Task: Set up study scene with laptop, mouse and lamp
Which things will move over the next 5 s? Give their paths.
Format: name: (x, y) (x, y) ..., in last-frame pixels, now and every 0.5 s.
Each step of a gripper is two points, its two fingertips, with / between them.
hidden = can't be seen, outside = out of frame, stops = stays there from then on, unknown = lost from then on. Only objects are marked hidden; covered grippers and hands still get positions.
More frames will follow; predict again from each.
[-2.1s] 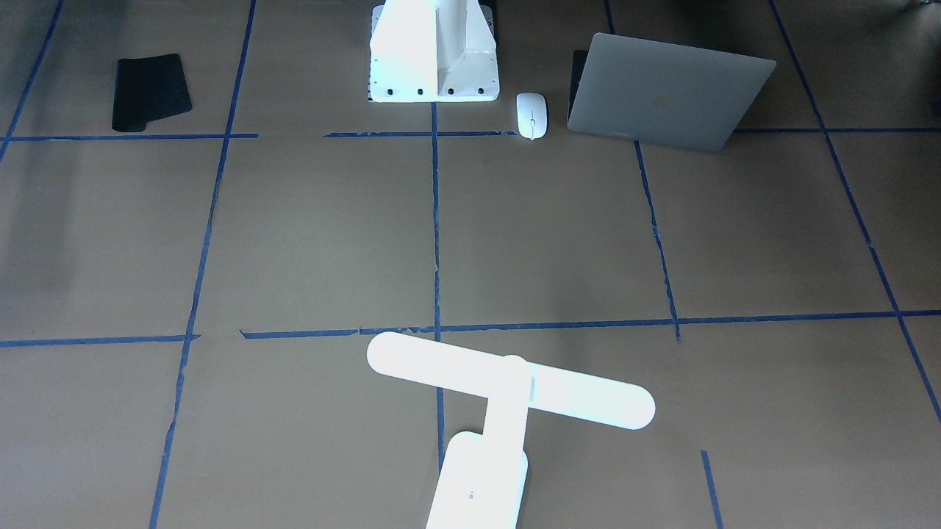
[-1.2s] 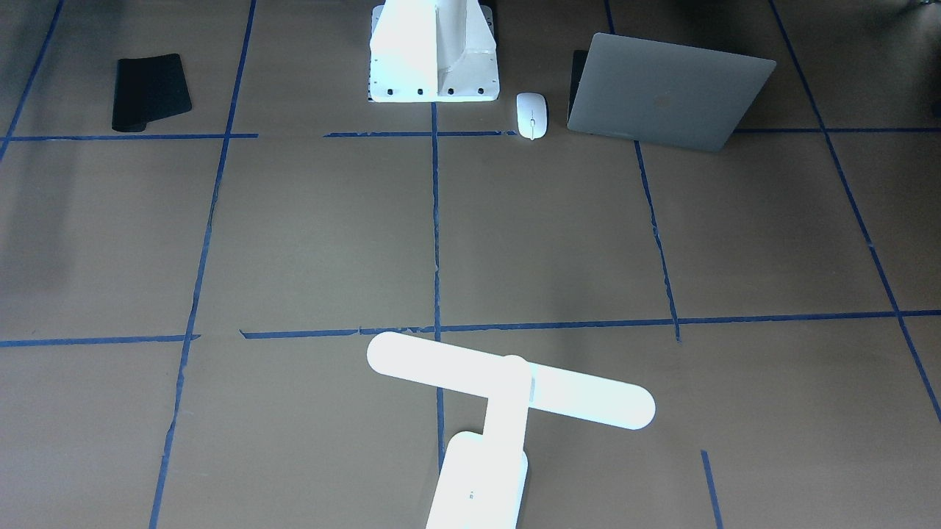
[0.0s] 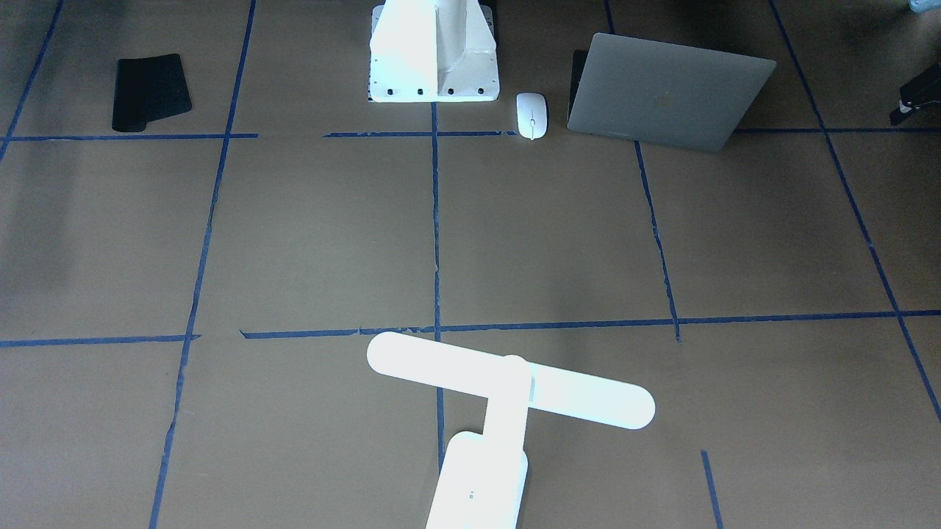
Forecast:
silver laptop: (666, 91) (666, 91) (666, 91) (666, 91) (666, 91) (666, 91) (666, 91) (673, 95) (692, 106) (701, 129) (682, 185)
robot's left gripper: outside/(894, 121) (877, 110)/(825, 109) (809, 63)/(766, 75) (753, 40)/(719, 62) (724, 20)/(696, 50) (701, 22)/(679, 55) (685, 31)/(668, 65) (676, 45)/(666, 67) (694, 73)/(693, 75) (726, 92)/(726, 94) (698, 150)/(698, 152)

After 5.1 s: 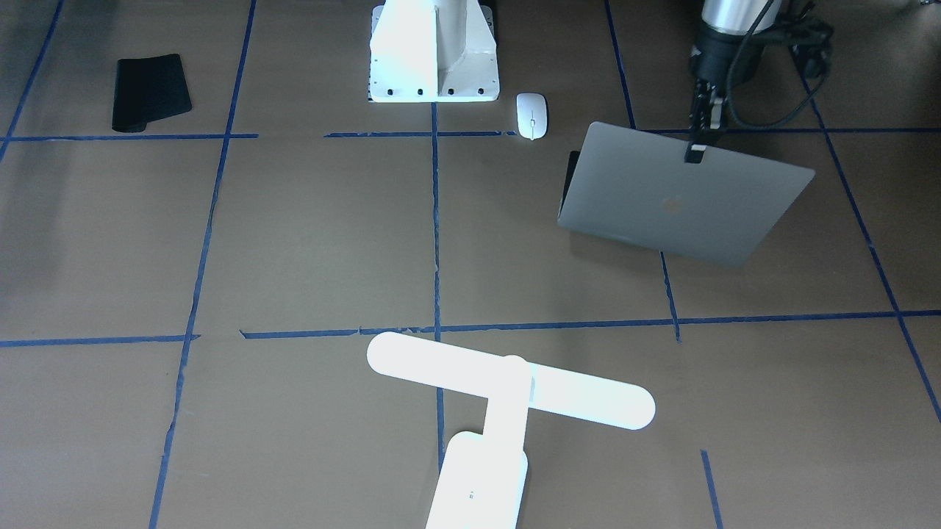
silver laptop: (679, 193) (607, 225) (535, 257) (475, 282) (461, 280) stops
robot's left gripper: (690, 160)/(691, 162) (616, 239)/(616, 241) (528, 263)/(528, 265) (469, 260)/(470, 262) (455, 267)/(456, 269) (461, 275)/(462, 281) (460, 261)/(456, 301) (479, 224)/(469, 263) (504, 194)/(490, 229) (513, 183)/(492, 214) (525, 125)/(492, 148)
robot's right gripper: outside outside outside outside outside outside outside outside (63, 148)/(19, 158) (87, 132)/(42, 140) (122, 120)/(79, 127)

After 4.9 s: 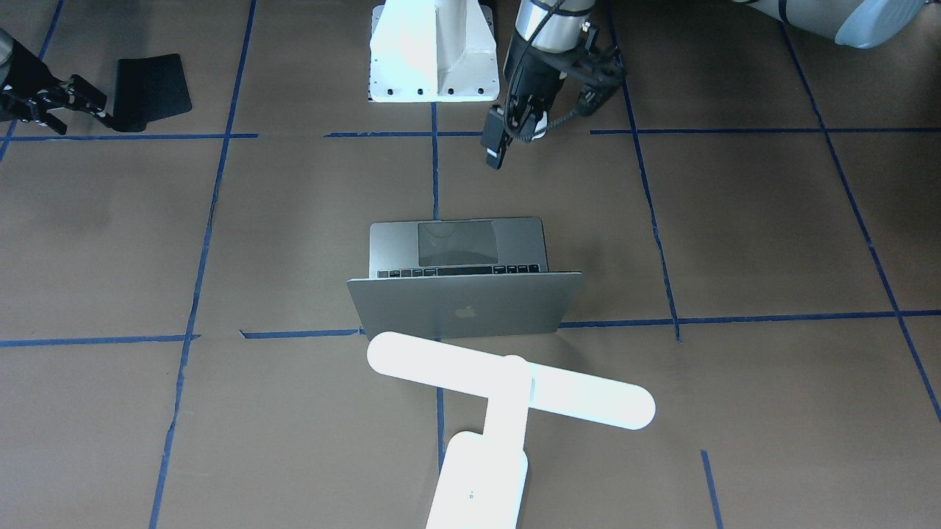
black mouse pad: (150, 91) (150, 91) (150, 91) (151, 91) (158, 95) (188, 121) (220, 161) (253, 220) (287, 280) (299, 293) (301, 294)
robot's left gripper: (522, 137)/(493, 161) (528, 104)/(491, 124) (528, 99)/(491, 120) (532, 93)/(495, 112) (534, 91)/(497, 110) (539, 90)/(502, 109) (563, 91)/(523, 107) (580, 81)/(537, 92) (583, 68)/(539, 76) (575, 59)/(530, 64) (574, 72)/(529, 70)
robot's right gripper: (113, 123)/(70, 130) (136, 113)/(97, 119) (131, 110)/(98, 115) (129, 112)/(105, 115) (126, 113)/(125, 113) (157, 127)/(157, 128) (183, 169)/(183, 169) (221, 226)/(220, 226) (248, 296)/(248, 296) (263, 317)/(263, 317) (268, 316)/(254, 317)

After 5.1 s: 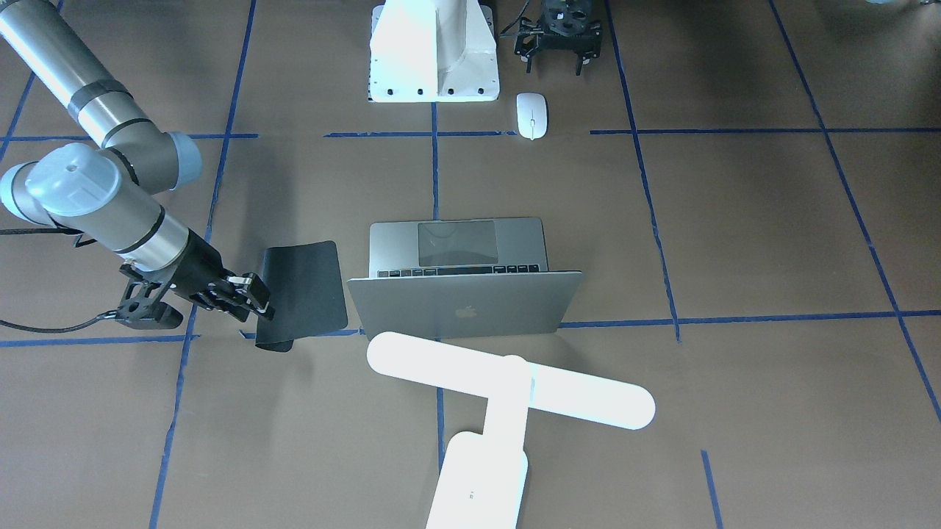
white computer mouse: (531, 115) (531, 115) (531, 115) (531, 115) (531, 115) (524, 115) (508, 117) (492, 118) (432, 161) (349, 226) (303, 273)
robot's left gripper: (574, 74)/(529, 72) (560, 91)/(516, 85) (559, 105)/(516, 99) (551, 115)/(509, 110) (550, 119)/(508, 114) (546, 124)/(517, 121) (540, 125)/(512, 122) (494, 130)/(463, 125) (434, 169)/(400, 164) (354, 238)/(318, 238) (315, 281)/(277, 280)
robot's right gripper: (268, 315)/(248, 316) (228, 305)/(187, 305) (219, 301)/(179, 301) (219, 301)/(179, 301) (218, 301)/(178, 301) (217, 298)/(177, 299) (217, 294)/(177, 295) (195, 291)/(155, 291) (177, 291)/(139, 290) (171, 291)/(133, 288) (164, 288)/(126, 285)

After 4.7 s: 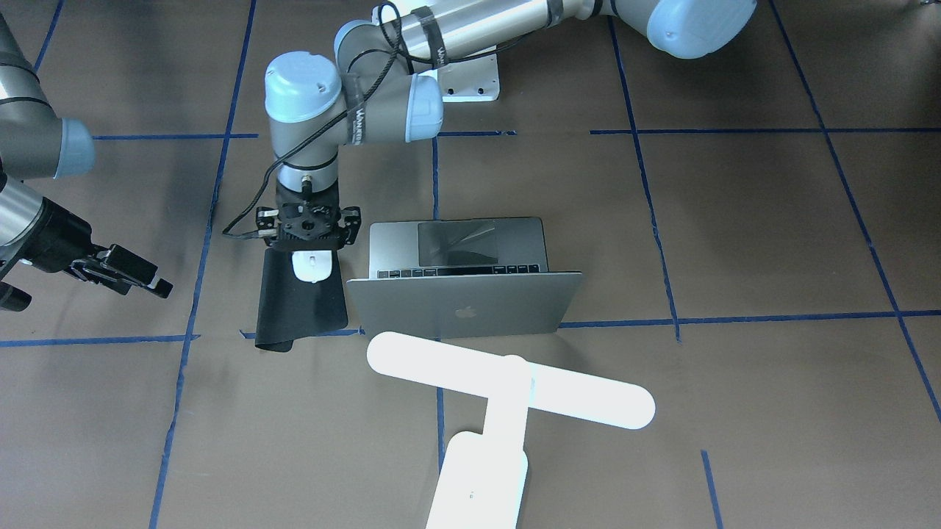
white computer mouse: (312, 254) (296, 288) stops
robot's left gripper: (333, 255)/(296, 256) (315, 293)/(277, 291) (322, 298)/(285, 297) (316, 291)/(280, 289) (315, 288)/(277, 285) (316, 286)/(269, 282) (300, 272)/(248, 264) (356, 227)/(303, 218) (447, 202)/(396, 189) (573, 203)/(524, 186) (748, 222)/(697, 201)
robot's right gripper: (169, 291)/(131, 288) (162, 285)/(124, 282) (163, 284)/(125, 281) (164, 283)/(126, 281) (163, 283)/(125, 280) (164, 281)/(126, 279) (157, 281)/(120, 279) (130, 280)/(95, 277) (95, 278)/(62, 275) (28, 256)/outside outside

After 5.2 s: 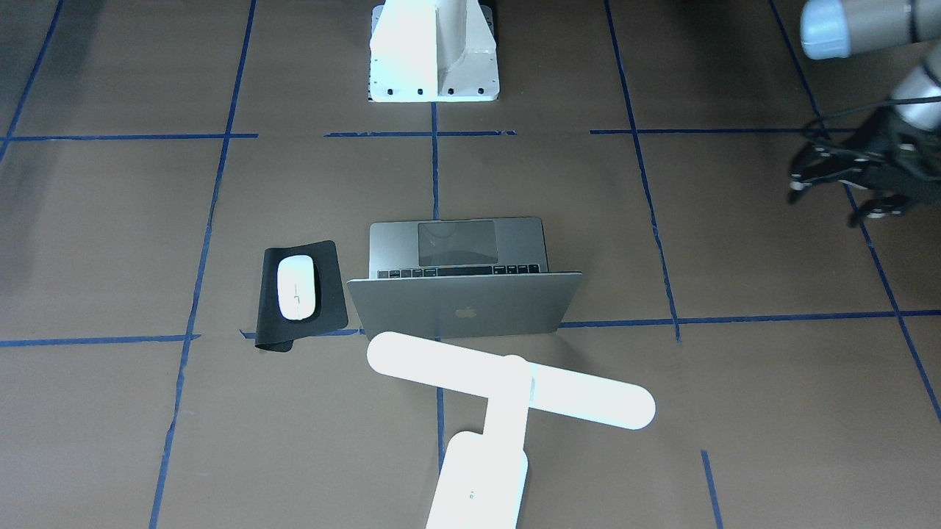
robot's left gripper: (840, 223)/(785, 202) outside outside outside outside outside outside outside outside outside outside

